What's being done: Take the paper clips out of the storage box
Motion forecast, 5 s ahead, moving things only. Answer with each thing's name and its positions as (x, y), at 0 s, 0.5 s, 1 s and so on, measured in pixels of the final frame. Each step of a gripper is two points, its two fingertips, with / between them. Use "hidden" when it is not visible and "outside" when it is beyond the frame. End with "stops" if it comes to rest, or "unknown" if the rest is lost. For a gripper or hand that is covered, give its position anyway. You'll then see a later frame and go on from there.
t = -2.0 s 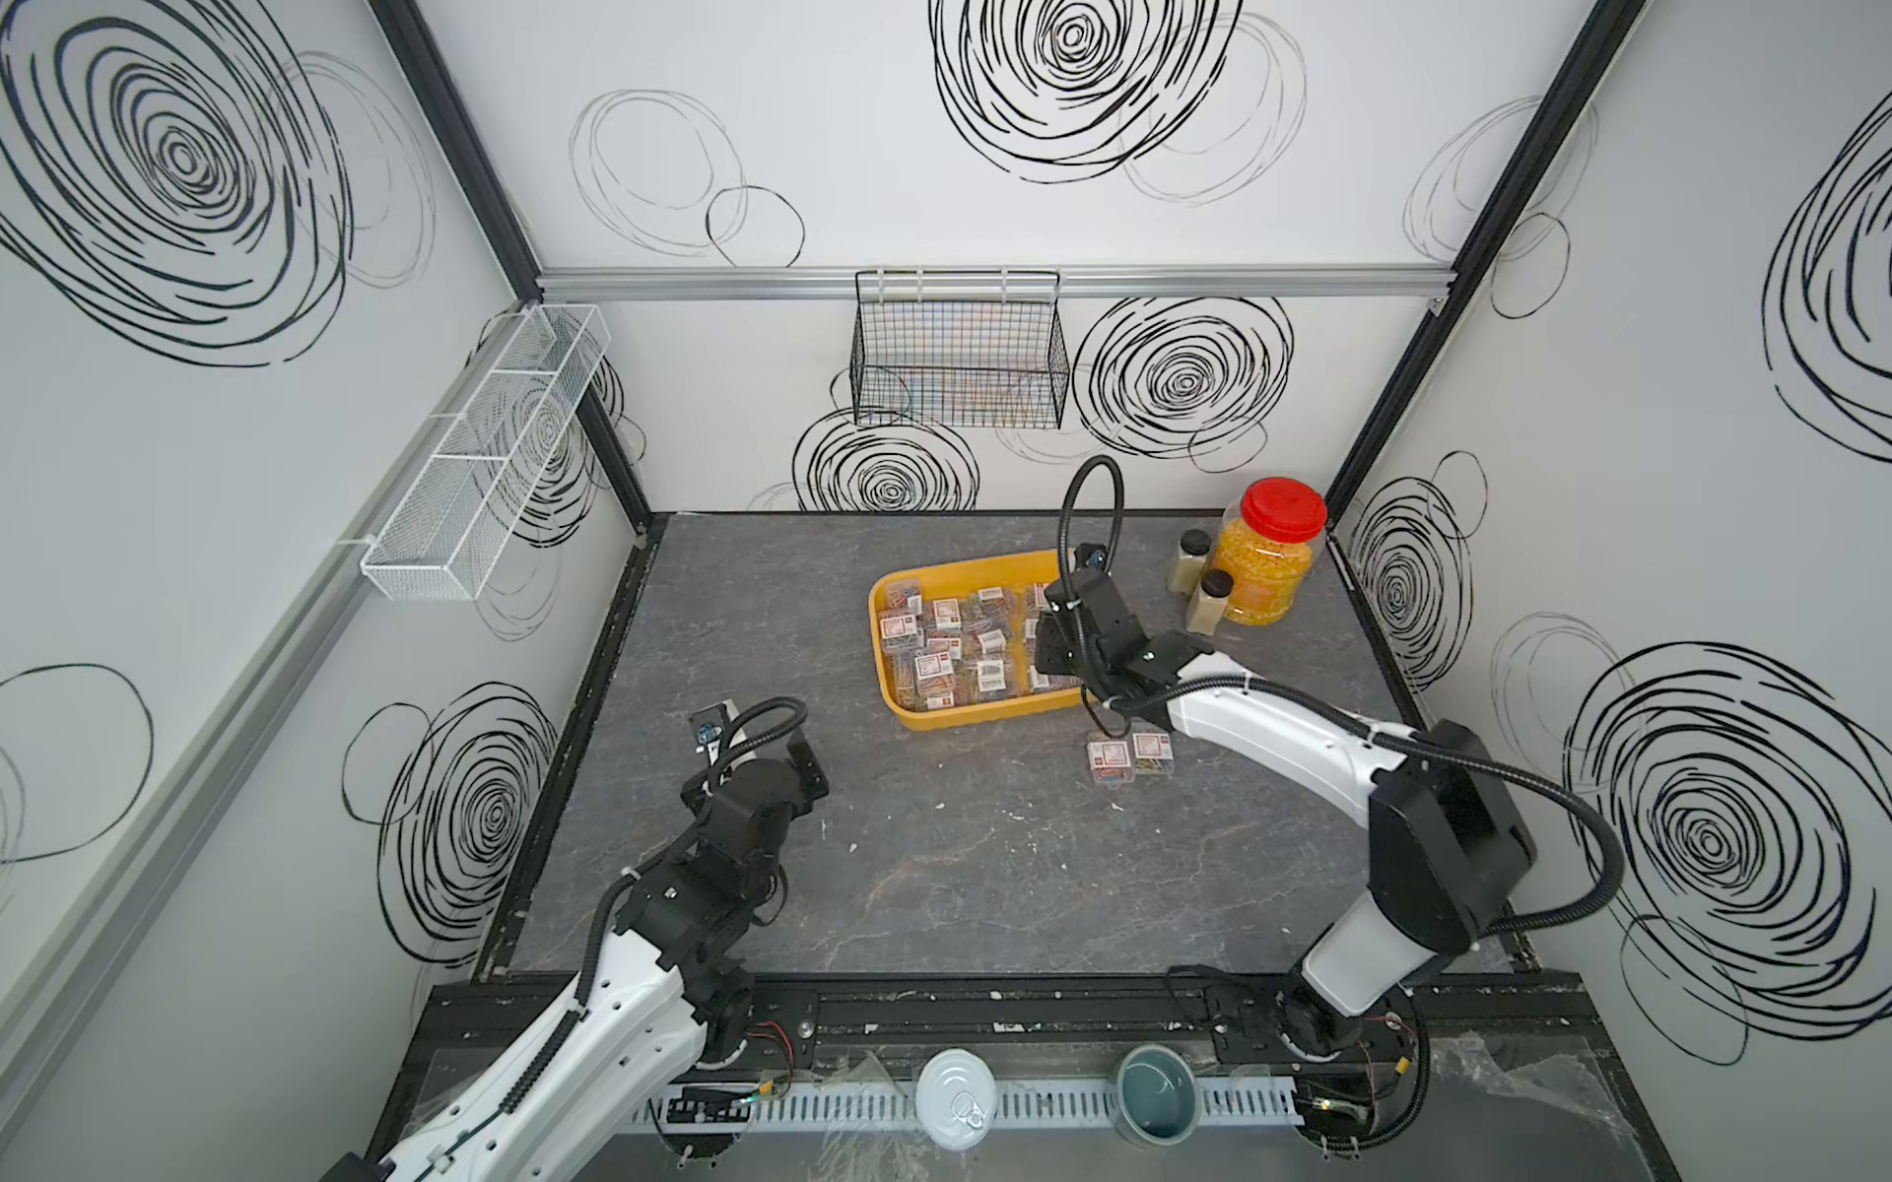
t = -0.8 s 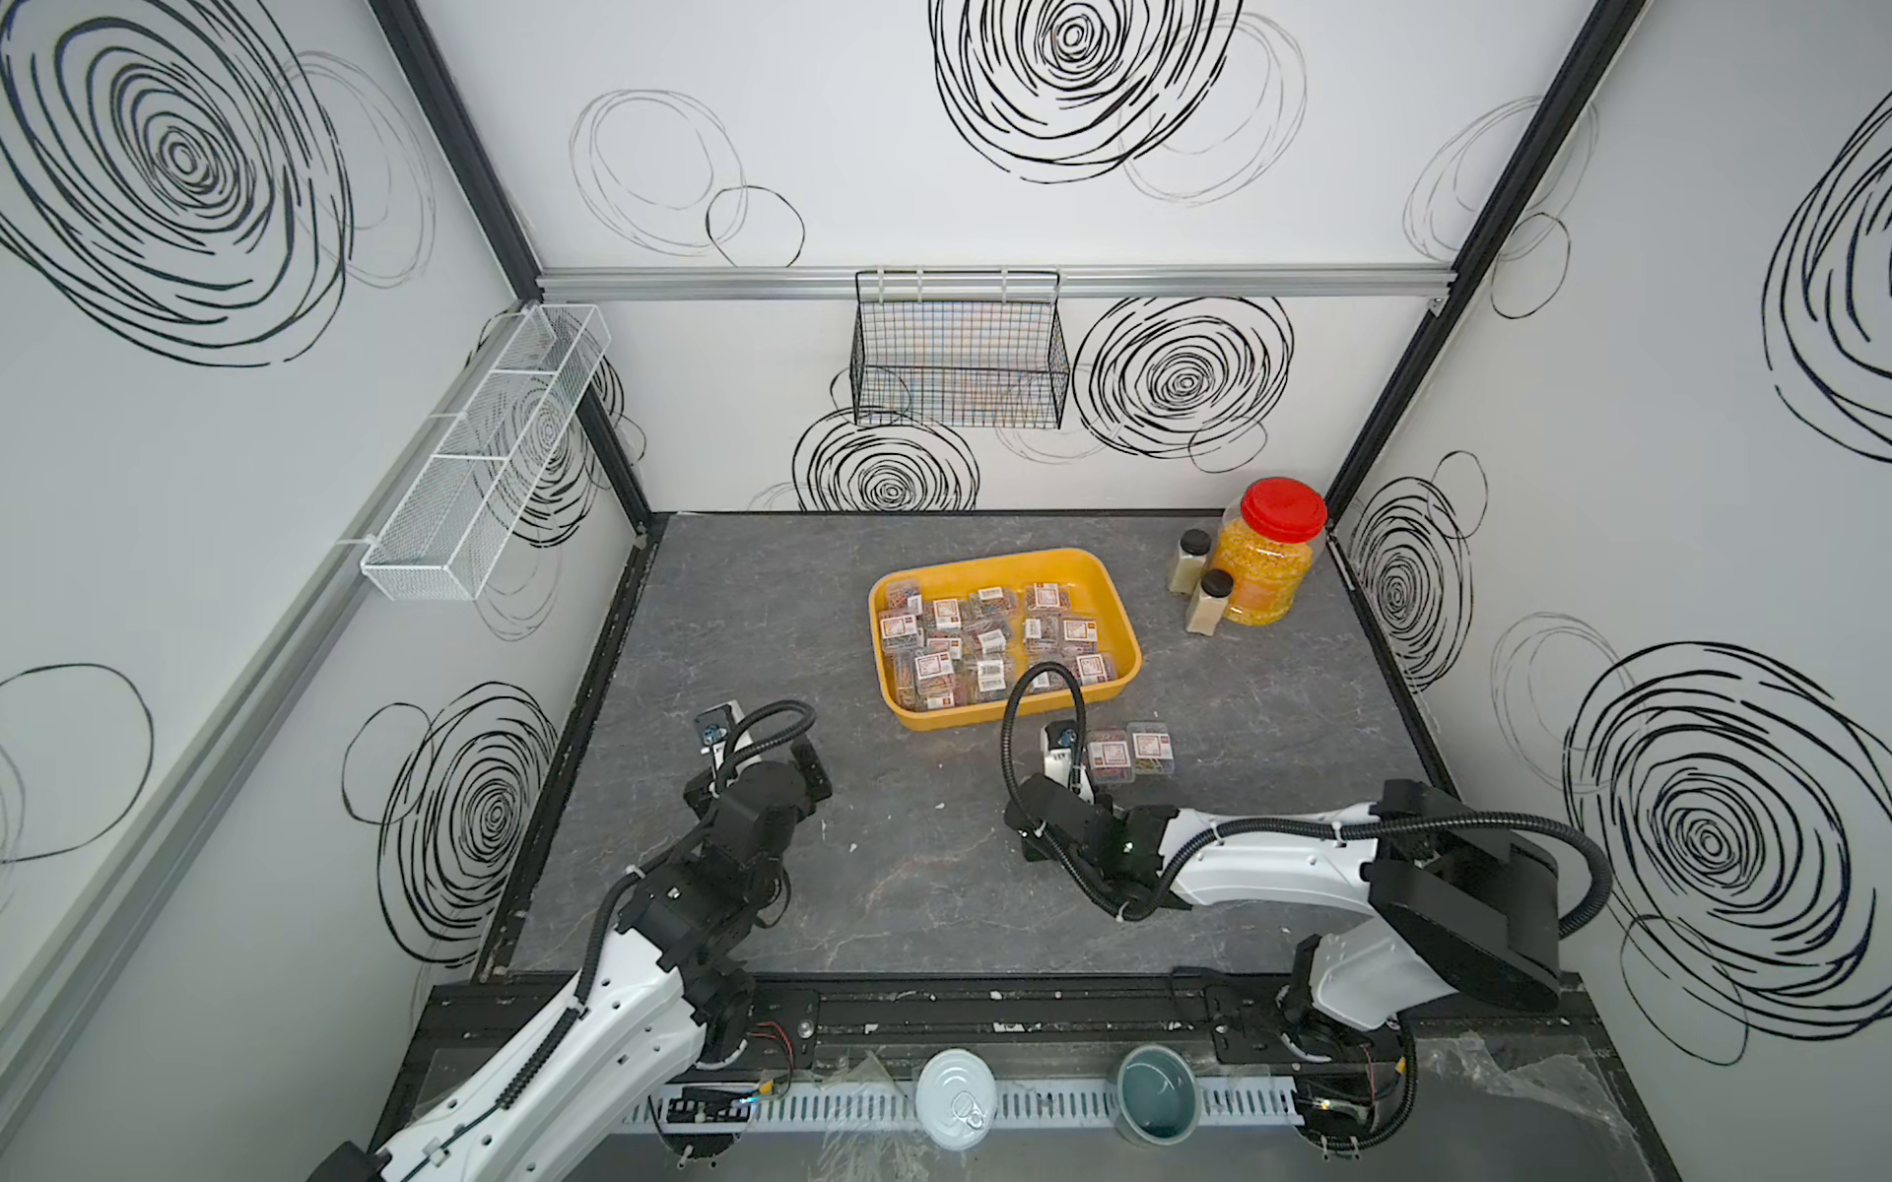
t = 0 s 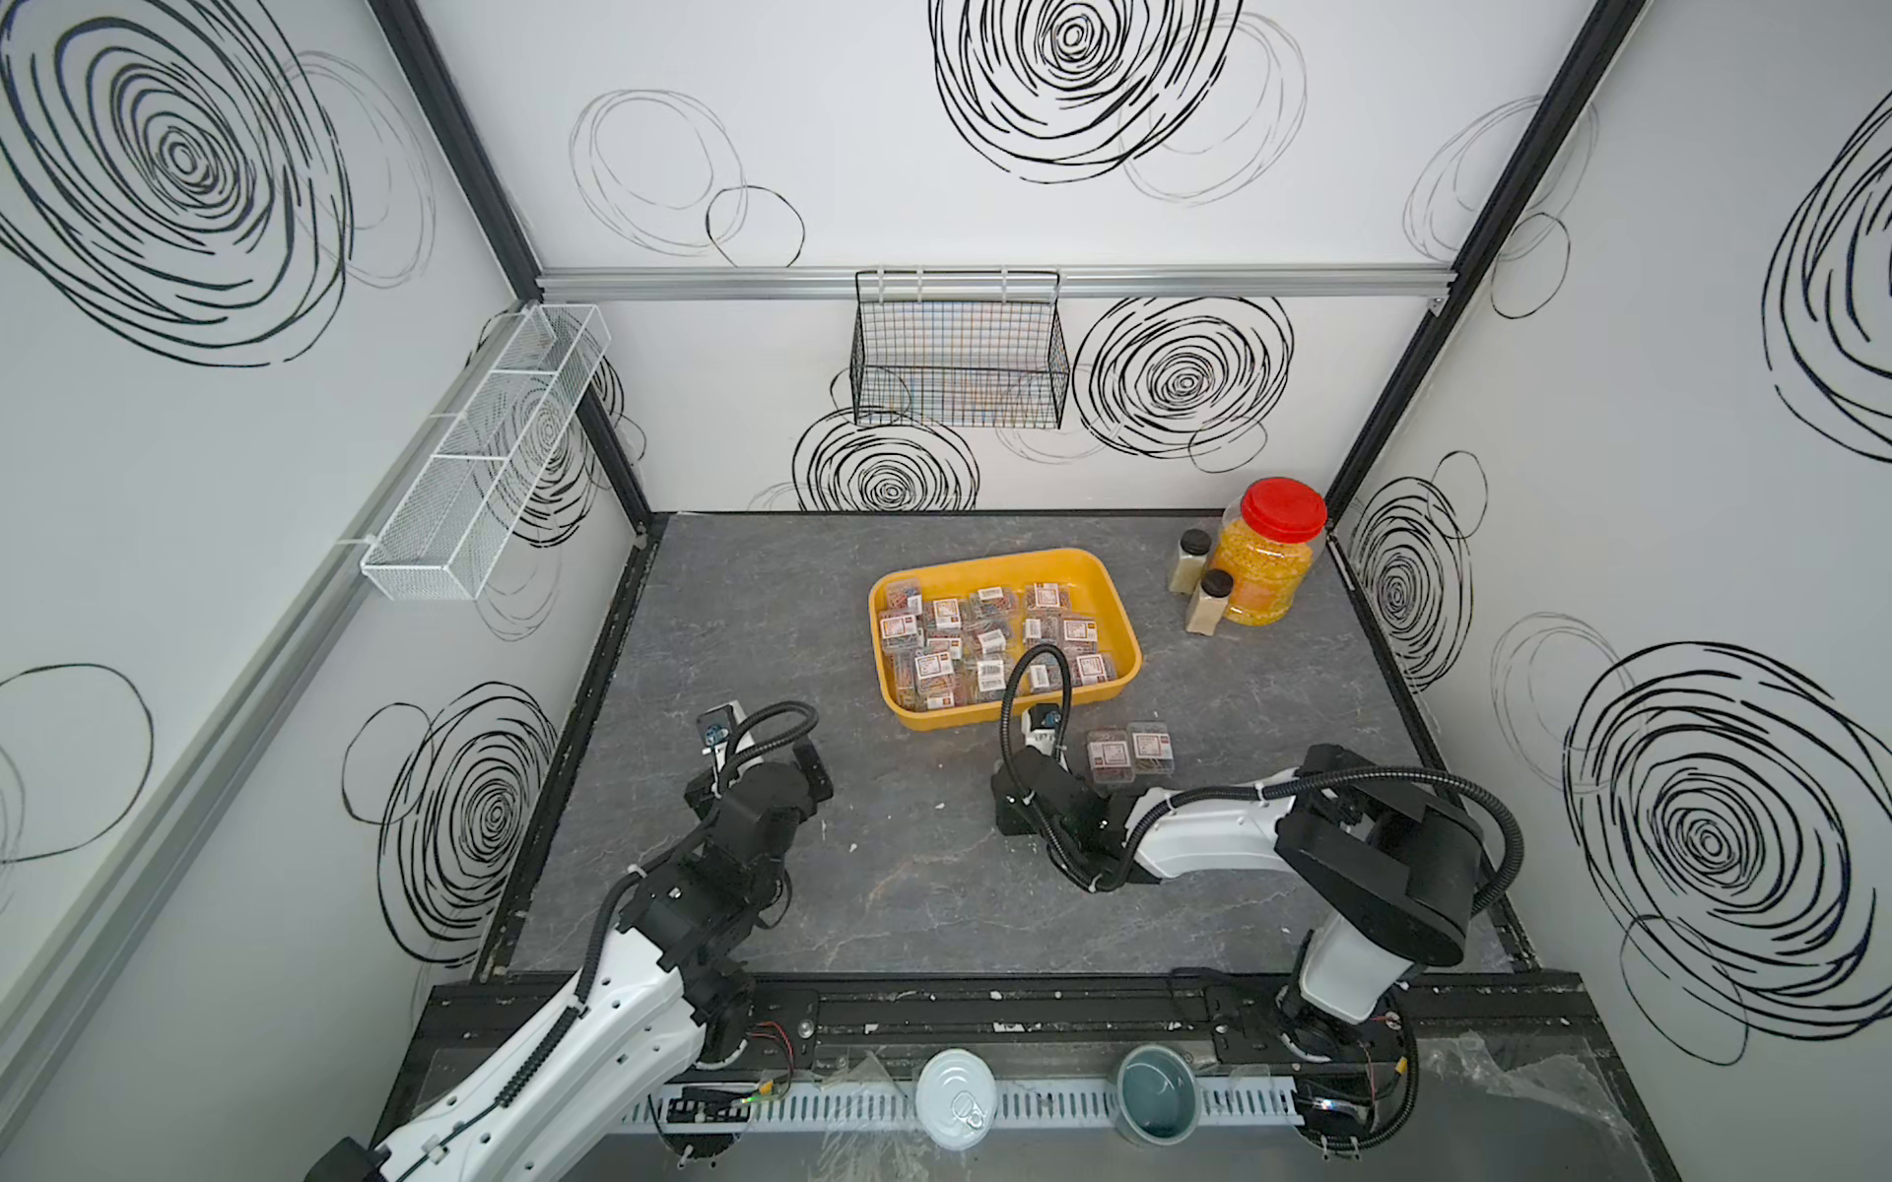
right gripper: (1002, 821)/(1005, 780) (993, 810)/(996, 768) (1015, 806)/(1018, 765) (1033, 801)/(1036, 760) (1043, 795)/(1046, 754) (1044, 793)/(1046, 752) (1037, 797)/(1038, 755) (1033, 792)/(1034, 751) (1029, 786)/(1032, 745) (1035, 783)/(1035, 742) (1020, 792)/(1020, 748)

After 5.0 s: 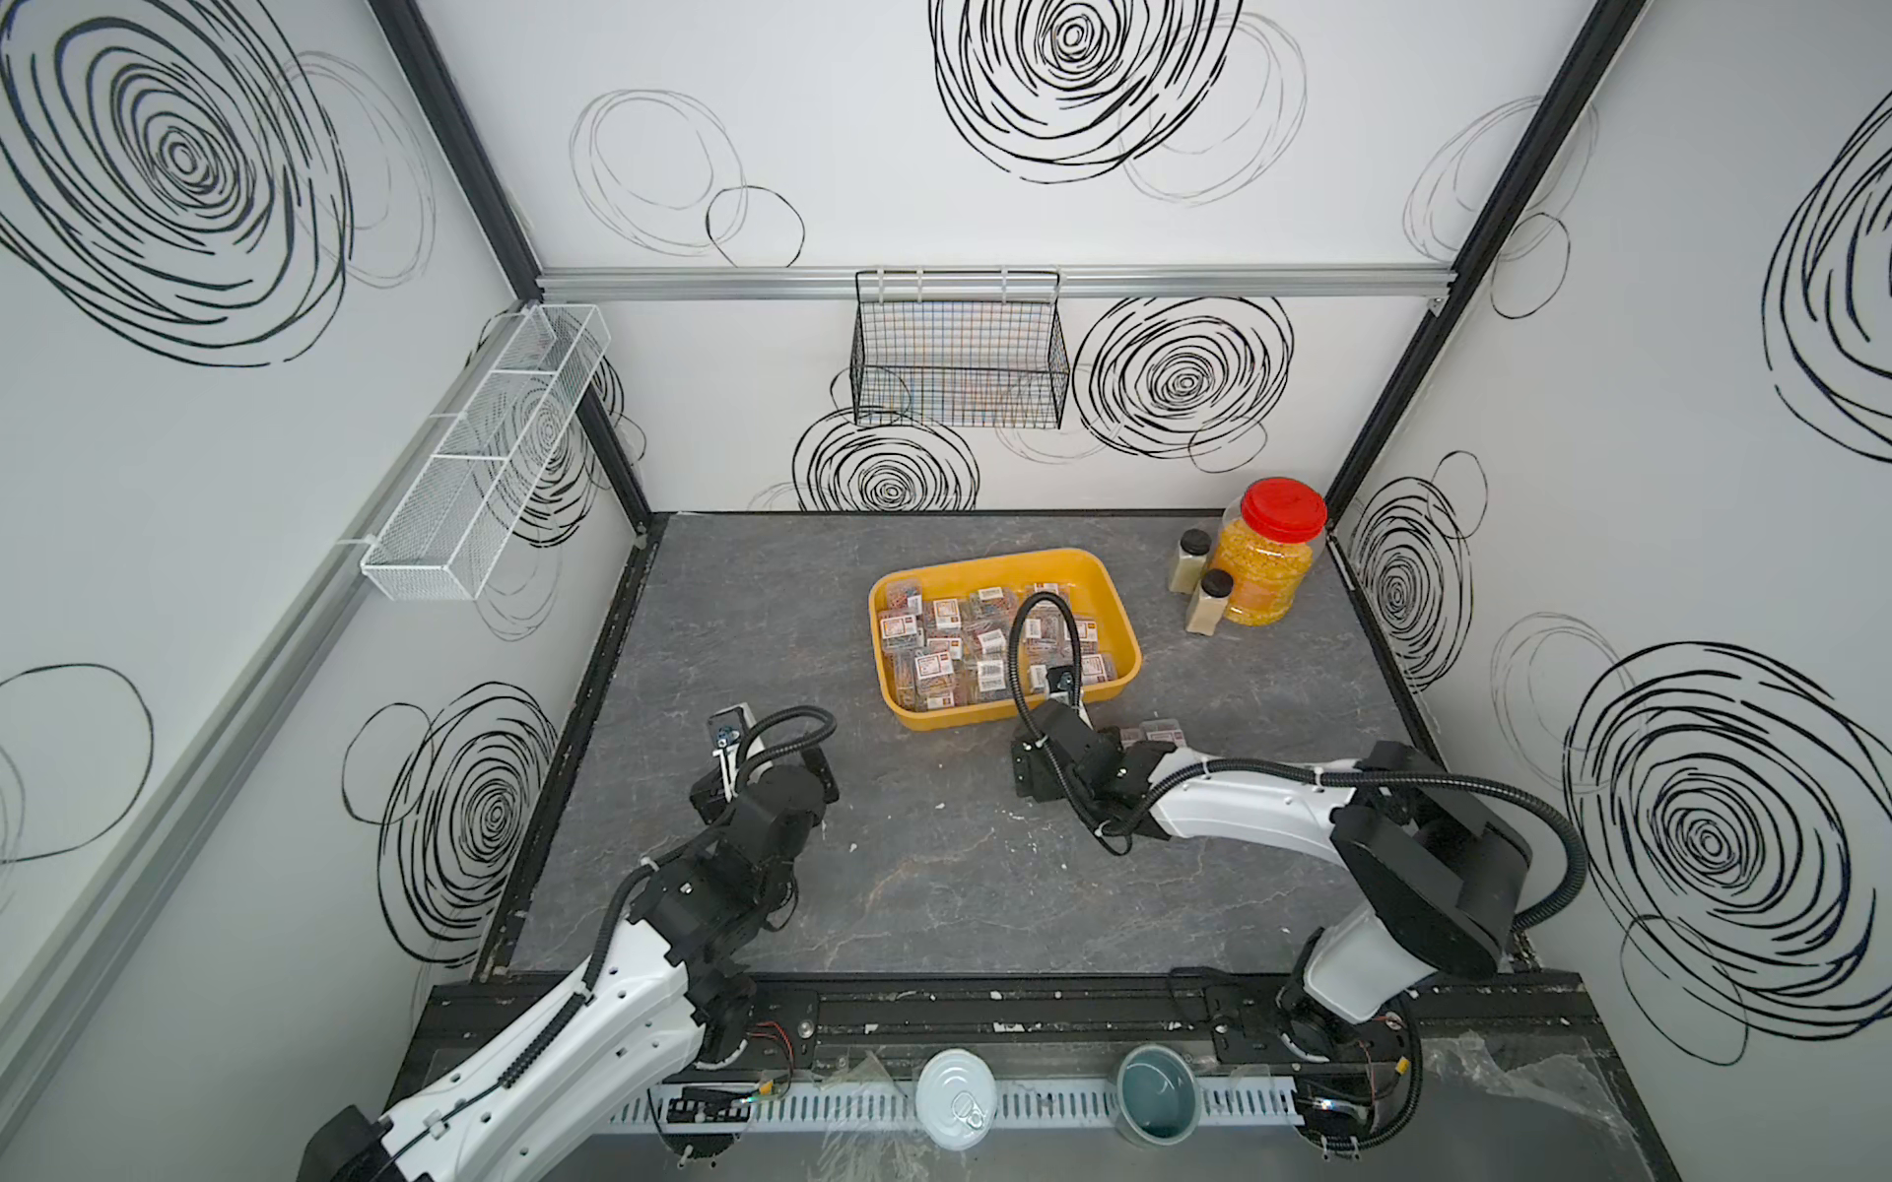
left gripper: (792, 762)/(816, 751) (792, 762)/(816, 751) (795, 763)/(819, 751) (795, 765)/(819, 754) (798, 765)/(822, 754) (798, 765)/(822, 754) (800, 765)/(823, 755) (801, 765)/(824, 756) (801, 765)/(825, 756) (803, 765)/(827, 756) (829, 725)/(853, 721)
right gripper: (1020, 792)/(1020, 748) (1028, 800)/(1020, 755) (1022, 828)/(1011, 781) (1032, 816)/(1023, 771) (1049, 810)/(1046, 768) (1064, 798)/(1061, 756) (1058, 802)/(1055, 761) (1051, 806)/(1048, 765) (1053, 801)/(1050, 759) (1073, 784)/(1070, 739) (1120, 770)/(1121, 723)

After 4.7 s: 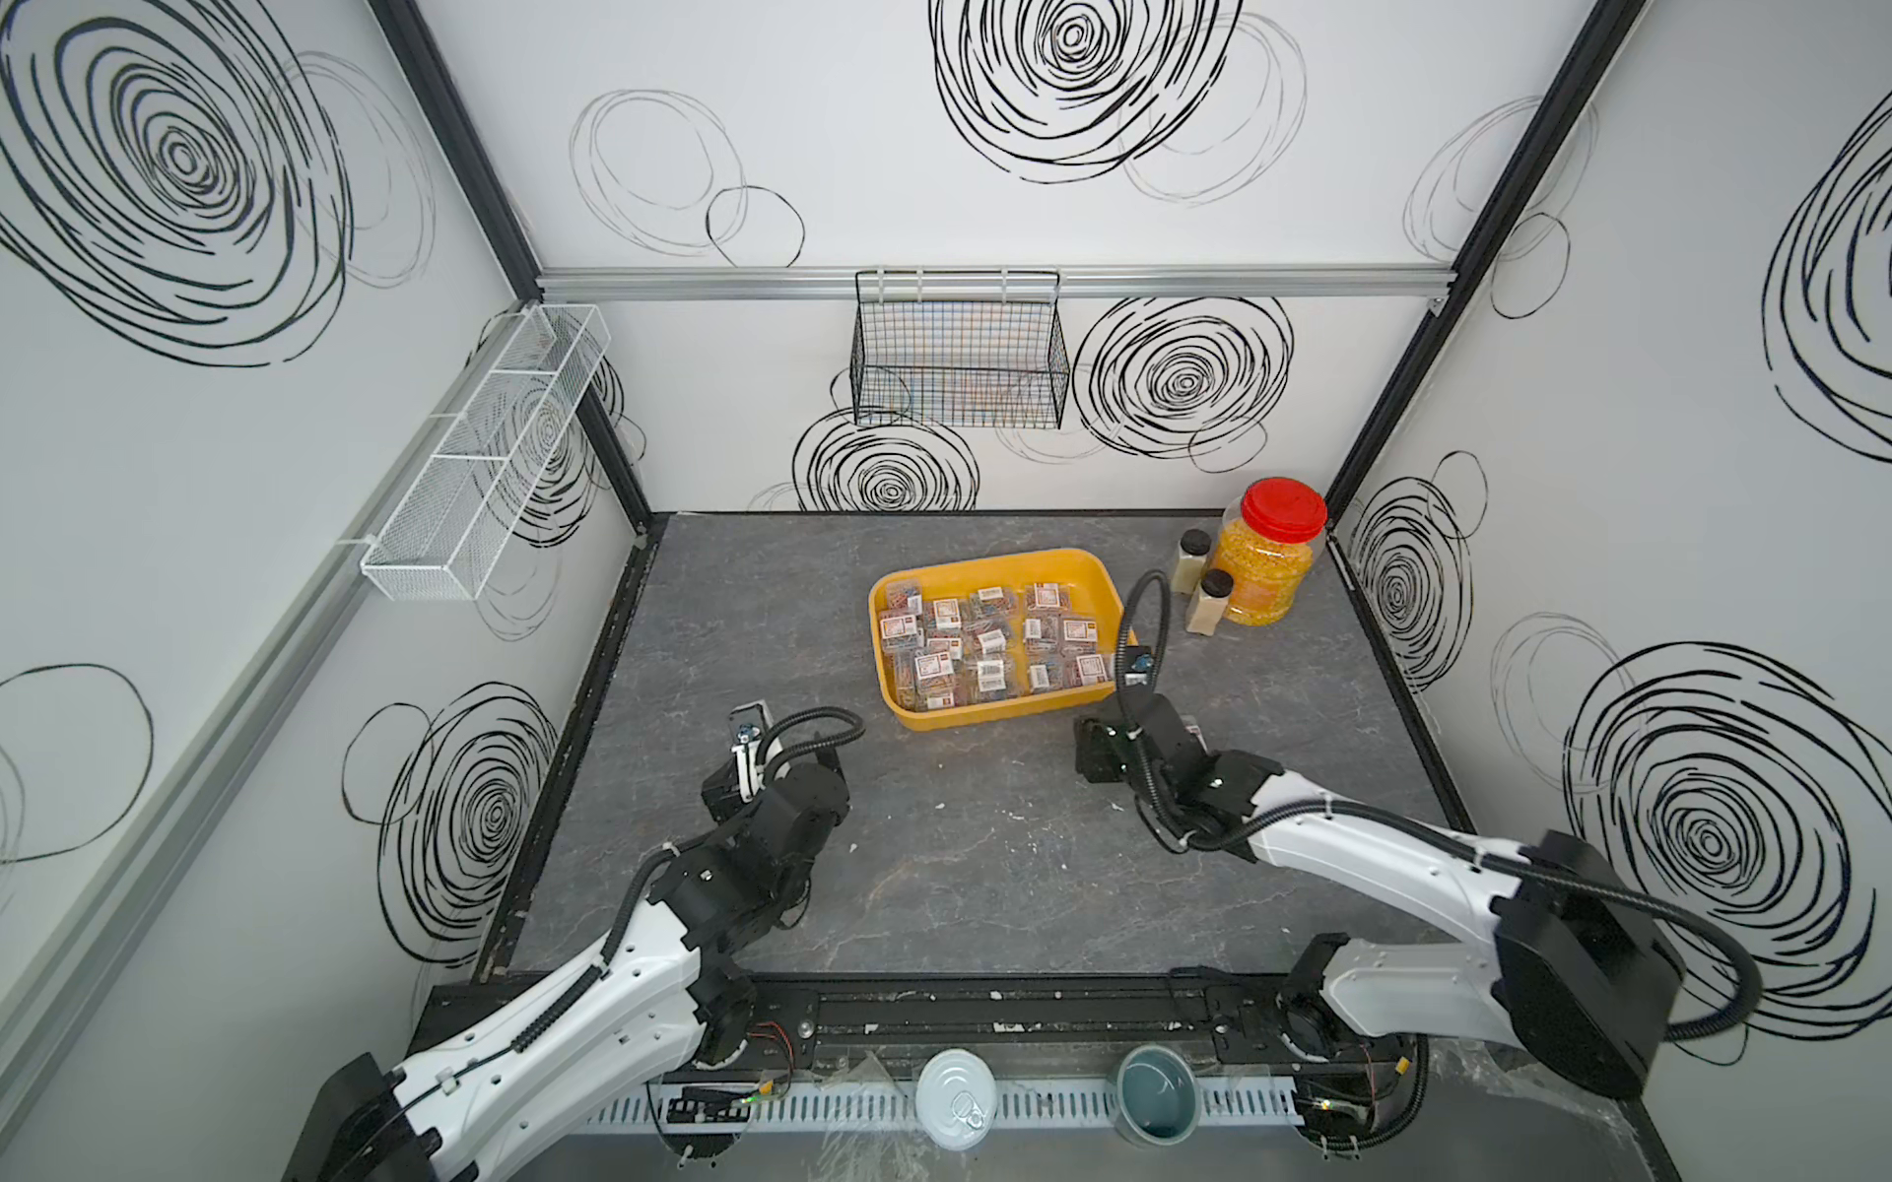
left gripper: (804, 765)/(828, 756) (846, 698)/(869, 697) (887, 631)/(911, 638) (896, 612)/(921, 621) (896, 605)/(924, 614) (896, 600)/(925, 608) (896, 598)/(925, 607) (896, 597)/(925, 606) (886, 590)/(916, 599) (853, 628)/(883, 637) (919, 721)/(946, 736)
right gripper: (1085, 774)/(1082, 727) (1143, 767)/(1147, 720) (1200, 761)/(1211, 714) (1207, 758)/(1219, 711) (1200, 755)/(1214, 710) stops

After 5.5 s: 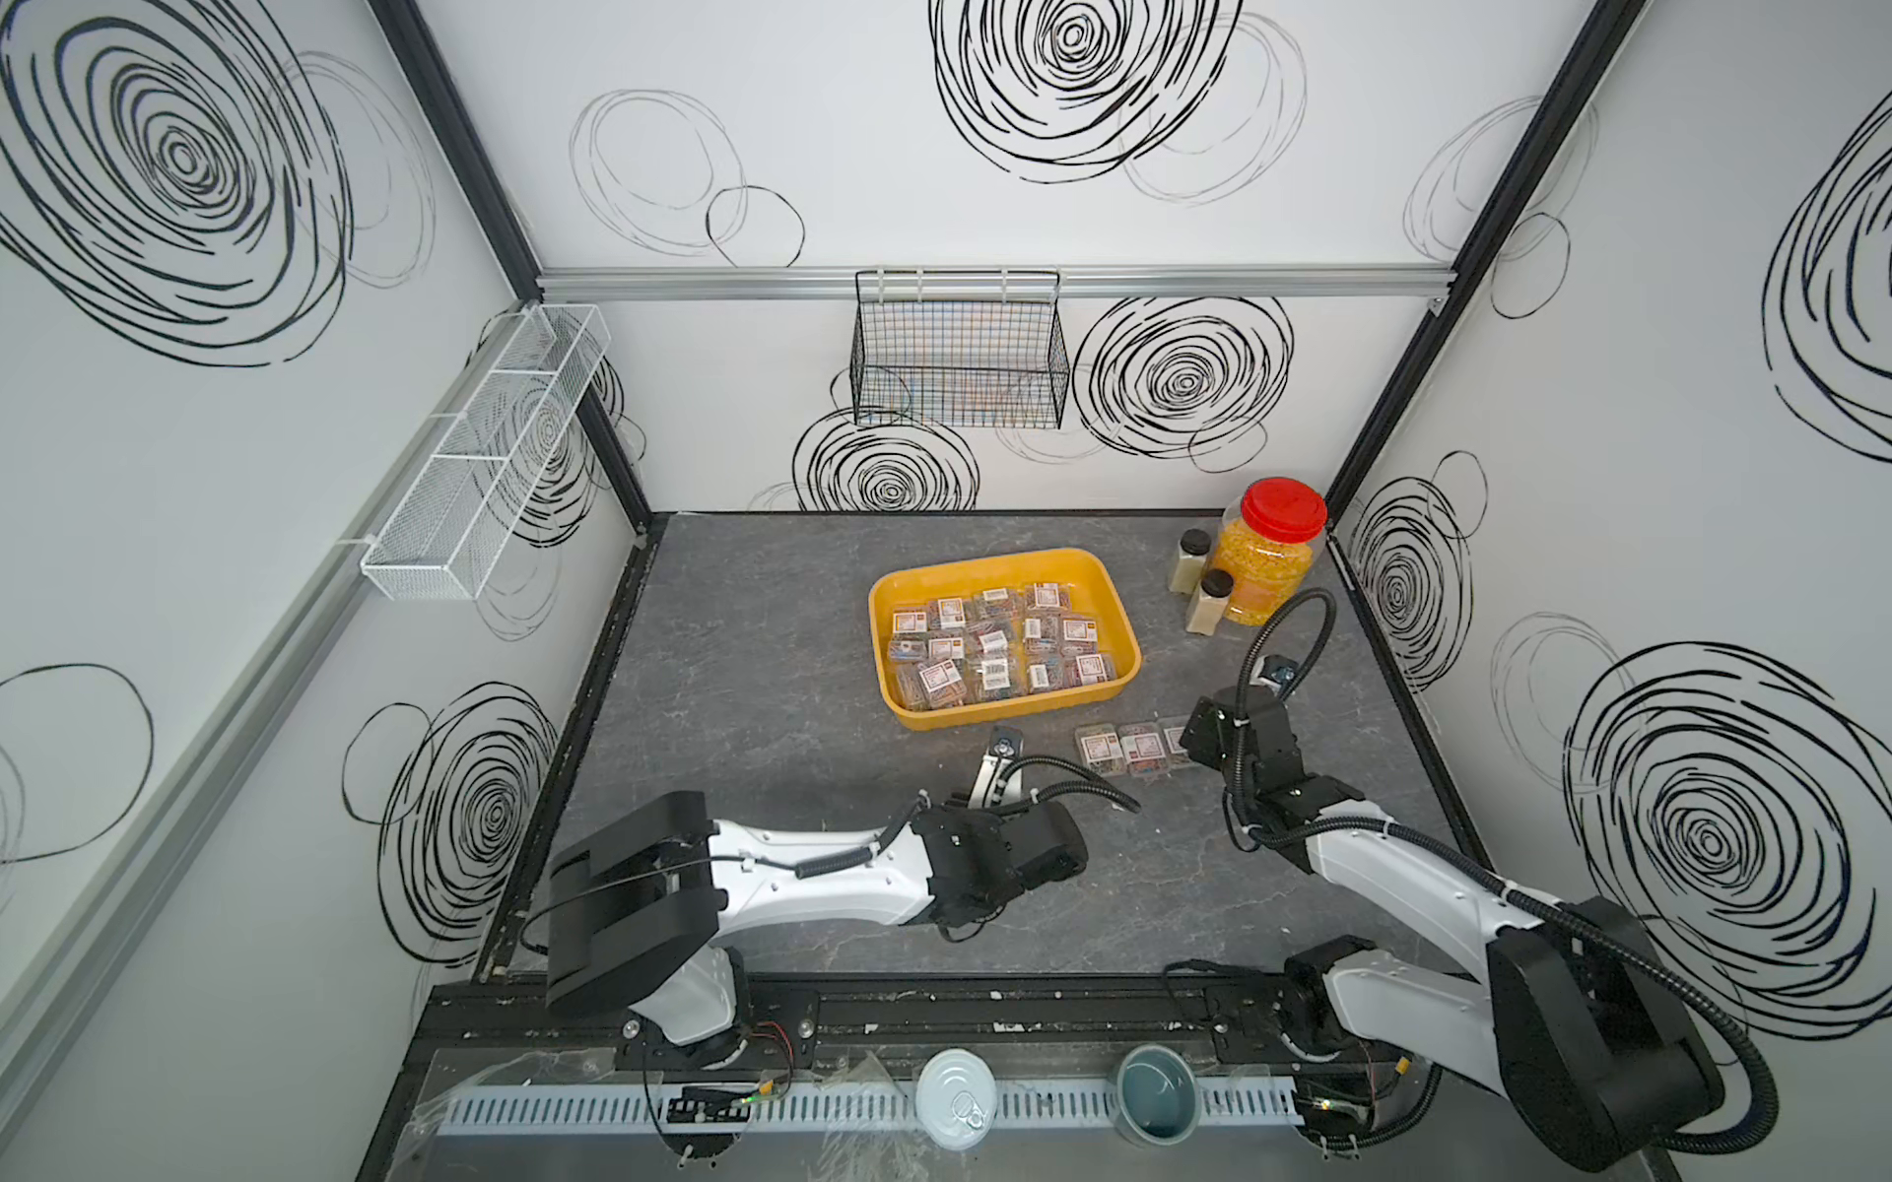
left gripper: (1011, 824)/(1035, 848) (1033, 792)/(1052, 823) (1034, 782)/(1050, 816) (1030, 776)/(1043, 814) (1040, 779)/(1049, 820) (1061, 790)/(1066, 834) (1081, 801)/(1081, 847) (1064, 774)/(1064, 824) (1058, 774)/(1058, 824) (1078, 789)/(1075, 841) (1097, 804)/(1091, 857)

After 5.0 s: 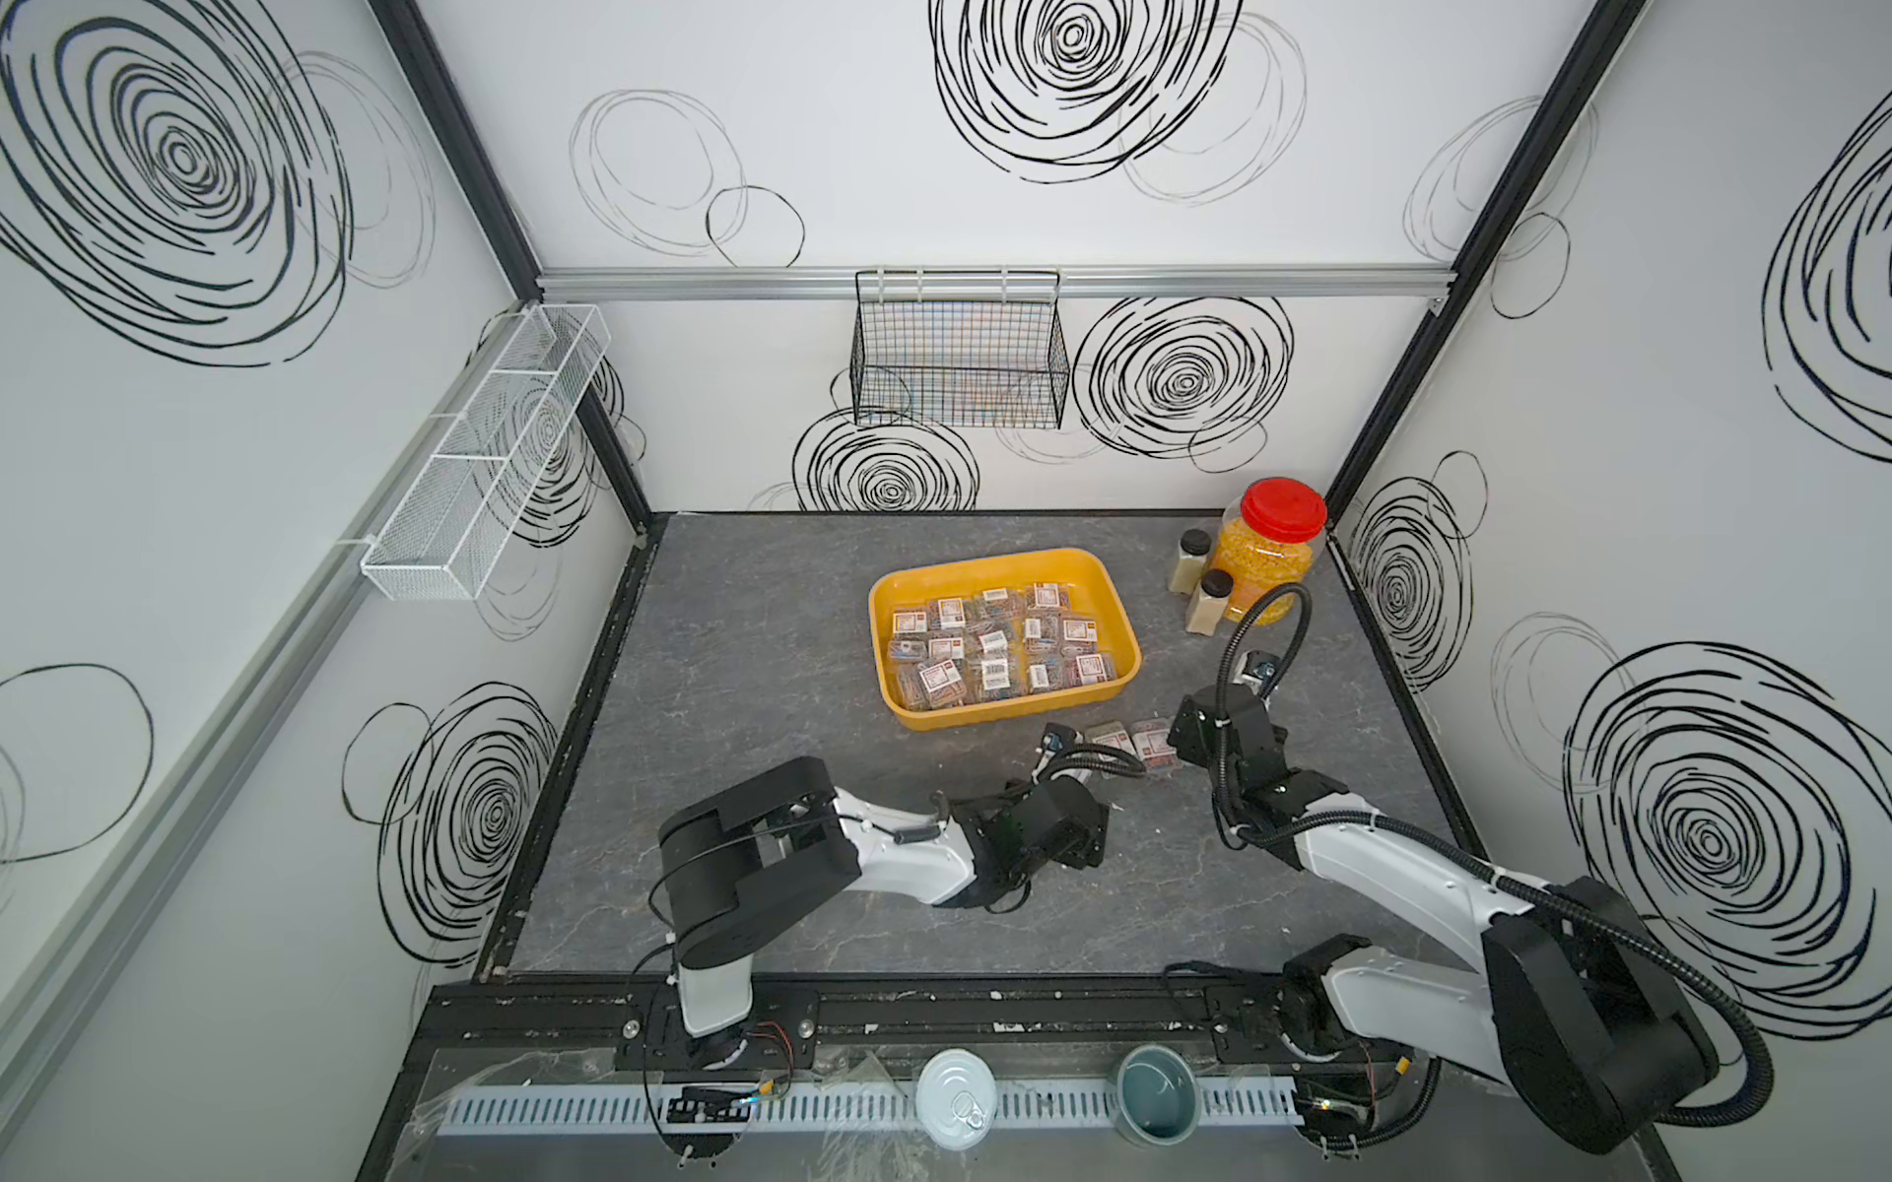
left gripper: (1097, 804)/(1091, 857) (1118, 805)/(1112, 857) (1138, 807)/(1132, 857) (1121, 788)/(1120, 842) (1023, 694)/(1044, 736) (956, 689)/(975, 733) (888, 684)/(907, 730) (795, 706)/(819, 751) (779, 717)/(807, 759) stops
right gripper: (1174, 748)/(1188, 703) (1174, 748)/(1188, 703) (1174, 748)/(1188, 703) (1164, 745)/(1177, 700) (1117, 733)/(1117, 686) (1061, 702)/(1060, 657) (1005, 671)/(1002, 629) (939, 657)/(936, 616) (905, 663)/(902, 624) stops

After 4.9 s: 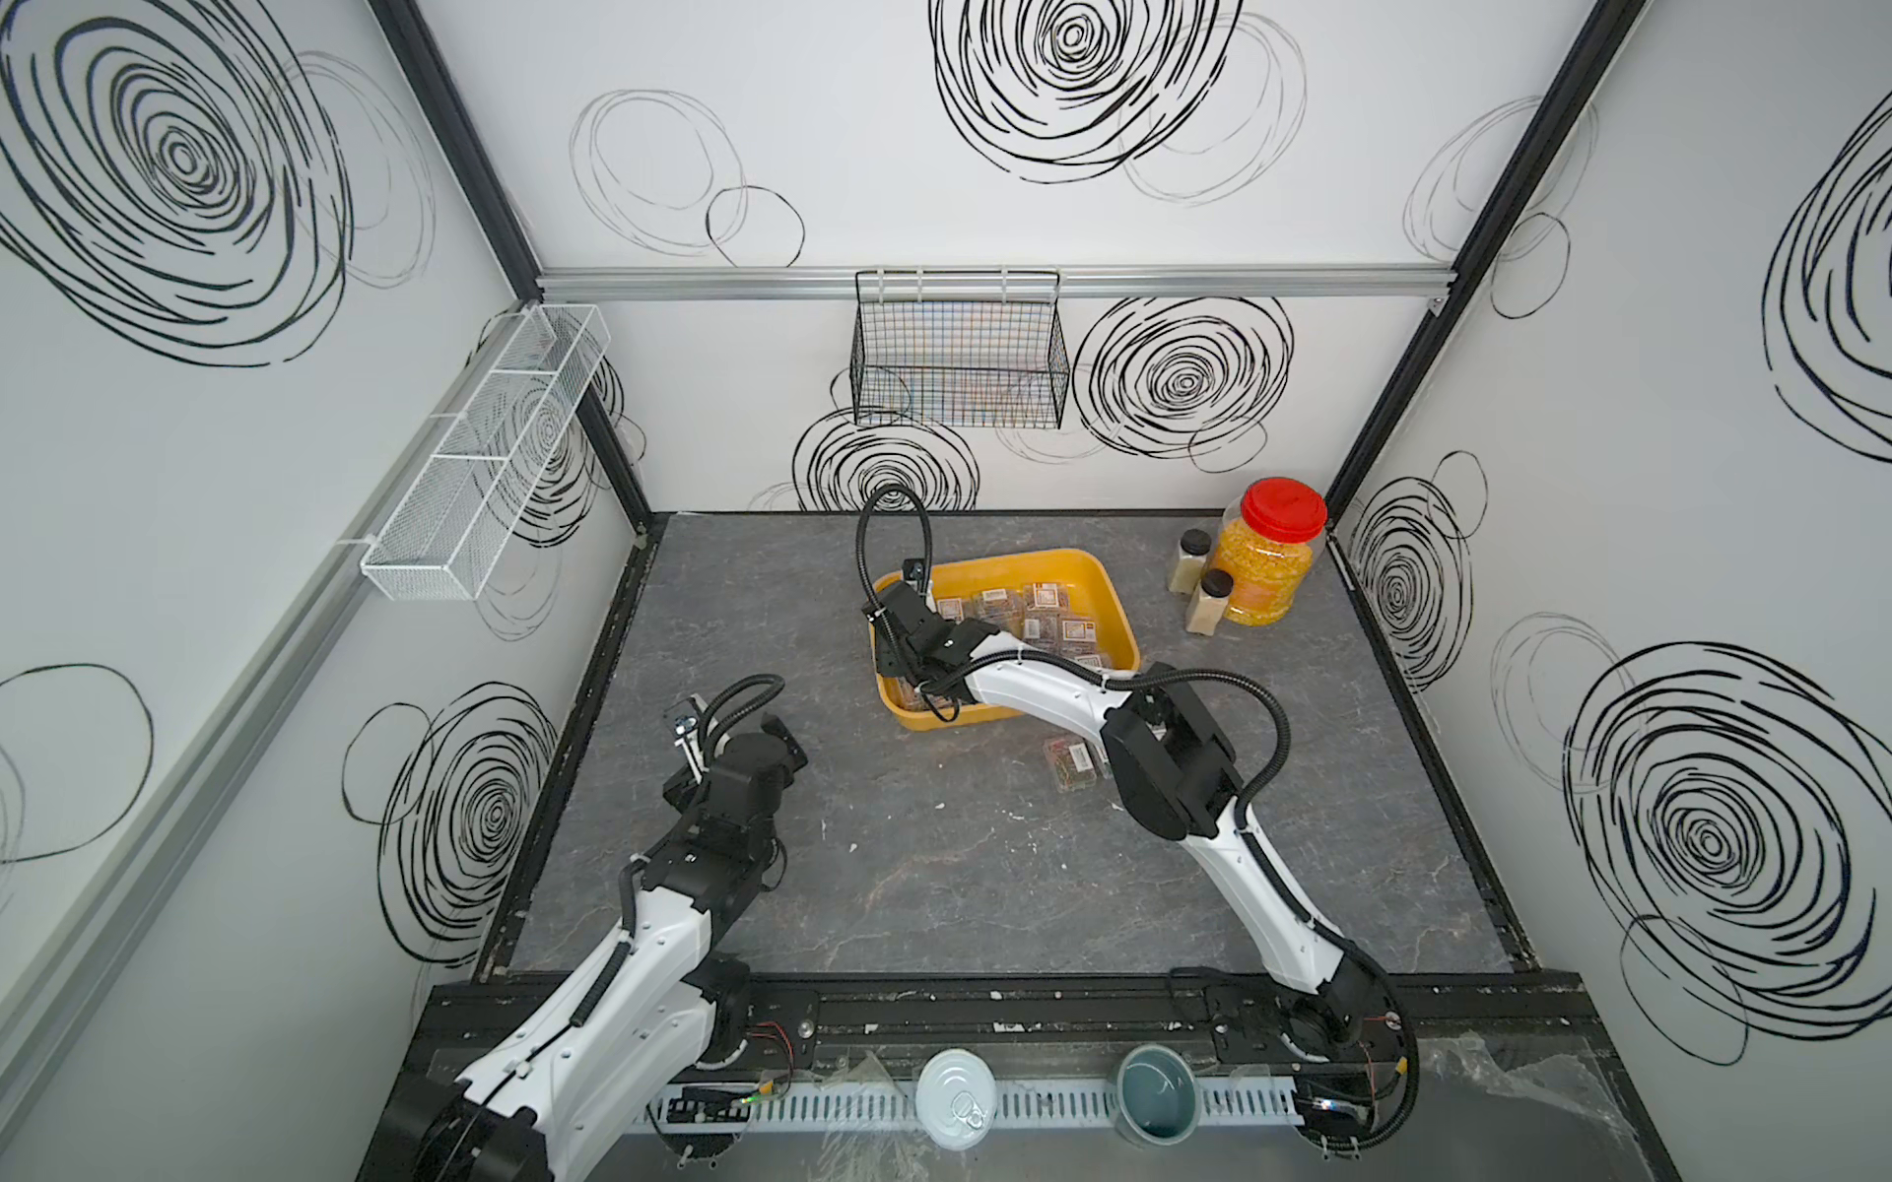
right gripper: (893, 668)/(893, 629) (893, 671)/(893, 632) (928, 700)/(922, 656) (993, 798)/(976, 745) (1003, 825)/(993, 769) (1003, 834)/(998, 782) (997, 835)/(994, 787) (989, 834)/(986, 789) (986, 827)/(984, 784) (984, 820)/(983, 778) (982, 813)/(982, 771)

